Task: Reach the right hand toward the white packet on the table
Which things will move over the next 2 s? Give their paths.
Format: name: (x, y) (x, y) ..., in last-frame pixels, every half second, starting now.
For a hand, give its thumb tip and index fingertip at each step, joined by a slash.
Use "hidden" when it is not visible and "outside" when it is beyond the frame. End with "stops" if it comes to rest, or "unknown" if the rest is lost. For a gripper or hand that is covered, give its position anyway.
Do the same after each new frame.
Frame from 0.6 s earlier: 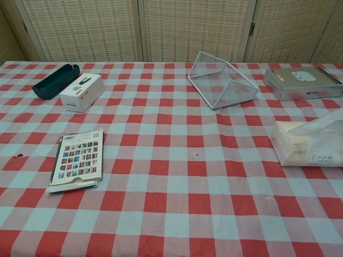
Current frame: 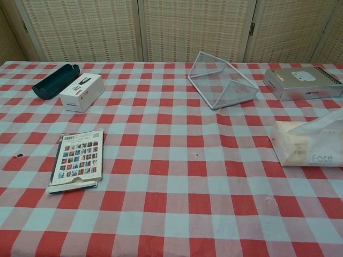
white tissue sheet: (323, 124) (323, 124) (323, 124) (323, 119) (325, 104)
black hand: outside outside (342, 132)/(337, 108) (340, 119)/(337, 101) (341, 88)/(339, 74)

